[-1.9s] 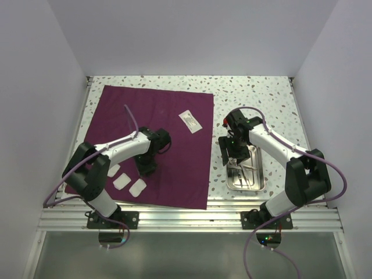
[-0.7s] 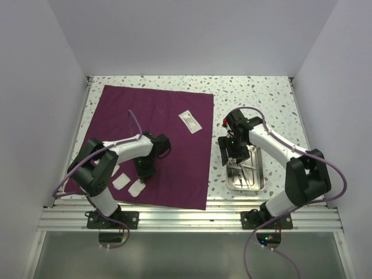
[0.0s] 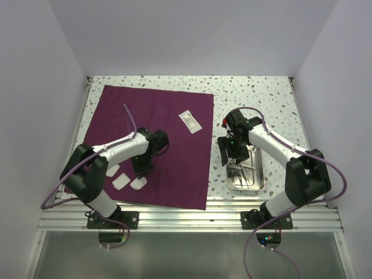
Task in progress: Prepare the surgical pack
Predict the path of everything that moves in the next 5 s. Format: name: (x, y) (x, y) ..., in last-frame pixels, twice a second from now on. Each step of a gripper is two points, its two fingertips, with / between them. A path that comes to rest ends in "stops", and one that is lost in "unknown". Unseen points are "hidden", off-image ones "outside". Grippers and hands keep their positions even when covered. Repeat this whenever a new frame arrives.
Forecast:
white gauze pad: (138, 184) (139, 182) (139, 182) (139, 182) (139, 182) (139, 182) (139, 182) (136, 178) (128, 174) (116, 177) (118, 181)
robot's left gripper: (138, 178)/(138, 178) (131, 178)/(144, 175) (131, 175)/(145, 168) (132, 176)/(141, 170) (134, 180)/(140, 176) (133, 179)/(140, 175) (137, 178)/(142, 175) (140, 175)/(140, 175) (129, 169)/(129, 169) (116, 171)/(116, 171) (118, 174)/(118, 174)

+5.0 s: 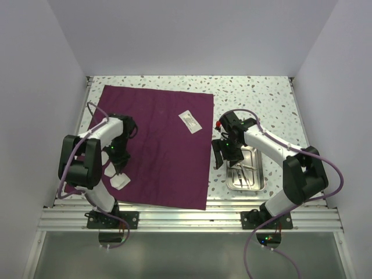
white gauze pad: (118, 181) (120, 182) (120, 182) (120, 182) (120, 182) (120, 182) (120, 182) (124, 178) (136, 170) (145, 168) (153, 166)
white gauze pad: (121, 181) (121, 181) (121, 181) (121, 181) (121, 181) (121, 181) (121, 182) (124, 179) (136, 171) (145, 169) (153, 166)
robot's left gripper: (118, 174)/(118, 174) (121, 175)/(121, 175) (120, 176)/(123, 175) (118, 174)/(125, 171) (120, 173)/(126, 172) (120, 177)/(125, 176) (122, 178)/(123, 178) (126, 169)/(126, 169) (140, 160)/(140, 160) (154, 155)/(154, 155) (157, 157)/(157, 157)
robot's right gripper: (217, 168)/(229, 166) (217, 168)/(229, 166) (217, 168)/(229, 166) (217, 168)/(229, 166) (217, 168)/(229, 166) (217, 168)/(229, 166) (217, 168)/(230, 166) (217, 167)/(230, 165) (200, 156)/(215, 154) (160, 160)/(172, 153) (156, 166)/(169, 159)

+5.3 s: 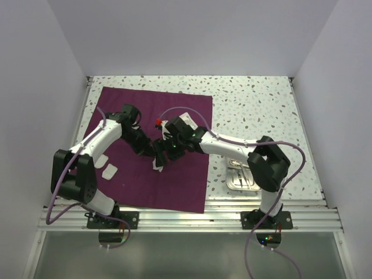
white gauze pad: (158, 164) (164, 164) (170, 164) (196, 159) (237, 151) (239, 155) (241, 156) stops
white gauze pad: (158, 165) (164, 165) (170, 164) (196, 160) (237, 152) (239, 155) (241, 157) stops
robot's left gripper: (157, 156)/(157, 156) (158, 157)/(158, 157) (154, 158)/(162, 150) (137, 143)/(152, 136) (138, 147)/(152, 142) (139, 146)/(152, 141) (138, 146)/(152, 141) (114, 157)/(130, 151) (103, 169)/(112, 165) (106, 169)/(113, 165) (108, 170)/(114, 167)
robot's right gripper: (157, 165)/(168, 159) (158, 161)/(159, 161) (161, 163)/(161, 163) (215, 135)/(216, 135) (240, 145)/(240, 145) (239, 149)/(239, 149) (243, 153)/(248, 156) (227, 138)/(244, 140) (214, 150)/(230, 150) (209, 153)/(225, 152) (209, 153)/(225, 152)

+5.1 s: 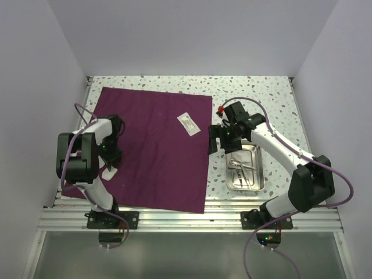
white gauze pad: (109, 173) (109, 171) (101, 160) stops
robot's left gripper: (109, 170)/(113, 168) (112, 167)/(112, 167) (99, 153)/(99, 153) (97, 156)/(97, 156) (99, 157)/(99, 157) (102, 157)/(102, 157) (99, 157)/(105, 156) (101, 158)/(106, 157) (102, 160)/(105, 160) (104, 159)/(107, 158) (102, 155)/(109, 154)

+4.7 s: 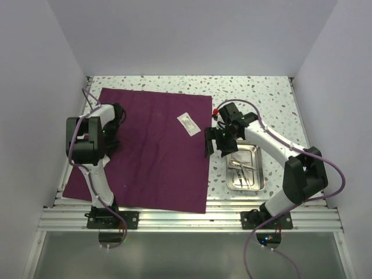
white gauze pad: (103, 160) (103, 160) (102, 161) (102, 162) (102, 161) (104, 157) (127, 153) (150, 150) (163, 150) stops
white gauze pad: (102, 161) (102, 161) (102, 162) (101, 162) (101, 162) (104, 158) (126, 154) (150, 151) (163, 151) stops
robot's left gripper: (103, 157)/(109, 156) (102, 155)/(109, 153) (103, 156)/(108, 155) (102, 159)/(107, 157) (104, 161)/(104, 161) (107, 153)/(107, 153) (118, 144)/(118, 144) (153, 141)/(153, 141) (162, 142)/(162, 142) stops
robot's right gripper: (205, 156)/(221, 155) (205, 156)/(221, 155) (205, 156)/(221, 155) (205, 156)/(221, 155) (205, 156)/(221, 155) (205, 154)/(220, 153) (197, 151)/(212, 150) (167, 150)/(181, 144) (158, 154)/(171, 147) (160, 150)/(171, 144) (164, 149)/(164, 149)

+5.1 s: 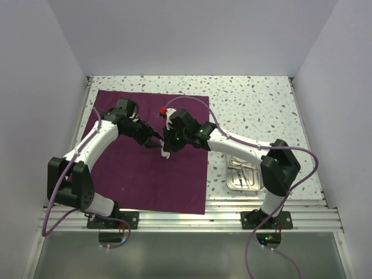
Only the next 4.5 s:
white gauze pad: (165, 151) hidden hidden (236, 180) (233, 178) stops
white gauze pad: (165, 151) hidden hidden (236, 180) (233, 178) stops
robot's left gripper: (162, 145)/(165, 140) (157, 131)/(168, 122) (164, 134)/(176, 129) (167, 136)/(178, 132) (168, 136)/(179, 133) (167, 137)/(179, 134) (164, 137)/(175, 134) (155, 142)/(166, 140) stops
robot's right gripper: (165, 149)/(165, 149) (213, 142)/(213, 142) (236, 166)/(237, 166) (236, 173)/(239, 174) (243, 160)/(253, 164) (231, 151)/(241, 153) (201, 125)/(212, 126) (189, 125)/(200, 125) (191, 128)/(199, 127) (192, 131)/(199, 130)

